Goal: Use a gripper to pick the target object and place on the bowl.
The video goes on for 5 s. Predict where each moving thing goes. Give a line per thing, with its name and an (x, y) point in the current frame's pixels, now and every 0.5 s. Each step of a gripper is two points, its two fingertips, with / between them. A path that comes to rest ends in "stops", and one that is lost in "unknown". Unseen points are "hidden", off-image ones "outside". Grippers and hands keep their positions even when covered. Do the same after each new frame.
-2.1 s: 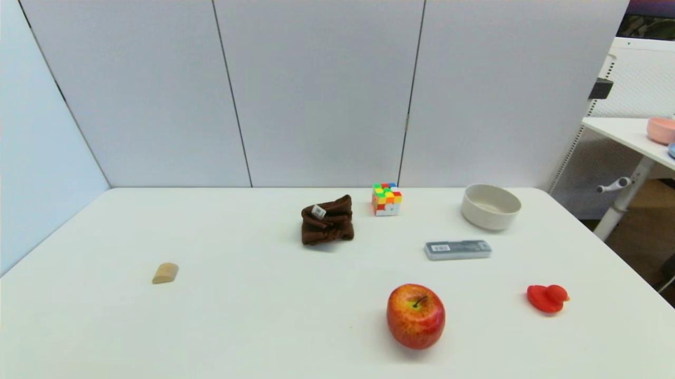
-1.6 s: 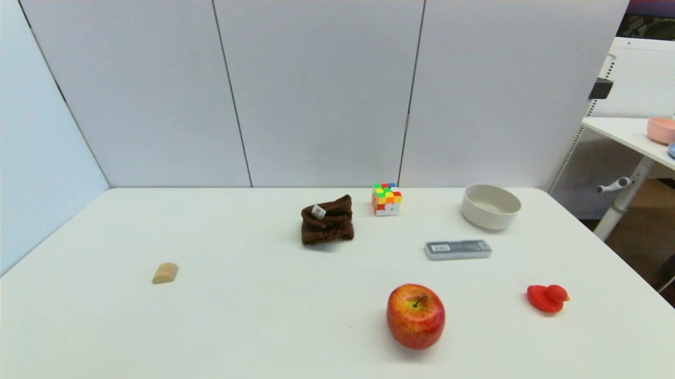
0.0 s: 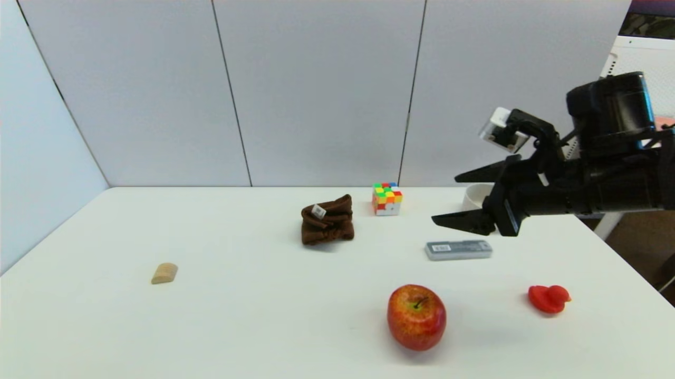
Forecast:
robot's right gripper: (435, 220)/(457, 182) (395, 225)/(398, 186) (354, 234)/(350, 194) (338, 241)/(335, 202) (330, 227)/(329, 187) (325, 230)/(326, 190) (321, 239)/(322, 200) (324, 244)/(326, 206) stops

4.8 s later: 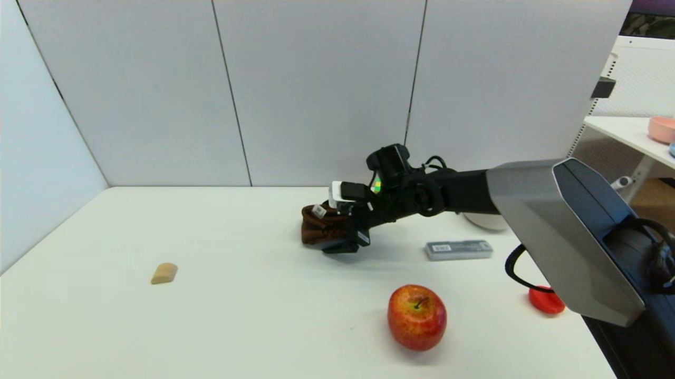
brown folded cloth: (327, 224) (327, 224) (328, 226) (329, 226) (336, 210) (372, 178) (436, 146) (482, 152) (485, 168) (489, 176) (489, 177)
robot's right gripper: (323, 249)/(323, 208) (324, 250)/(323, 210) (325, 236)/(324, 222) (325, 227)/(325, 221) (330, 207)/(330, 201) (366, 172)/(366, 166) (435, 139)/(436, 134) (481, 146)/(483, 142) (484, 162)/(485, 158) (489, 171)/(491, 167) (488, 170)/(490, 167)

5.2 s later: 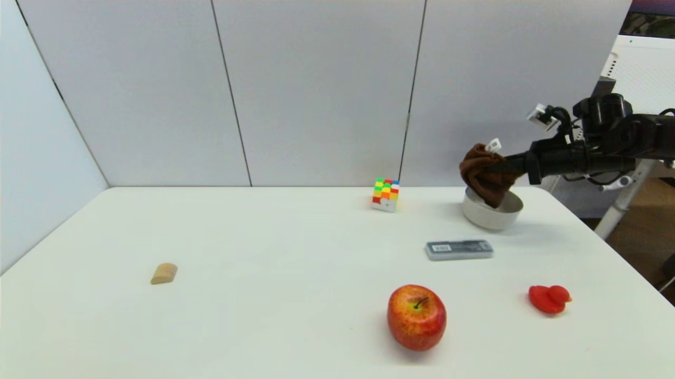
brown folded cloth: (488, 175) (494, 180) (494, 182) (491, 183) (490, 184) (491, 186) stops
robot's right gripper: (488, 167)/(490, 164) (495, 171)/(497, 169) (492, 175)/(494, 173) (488, 178)/(490, 176) (487, 179)/(492, 172) (489, 179)/(497, 166) (500, 175)/(510, 161) (534, 151)/(547, 136) (626, 155)/(647, 138) outside (674, 361)/outside

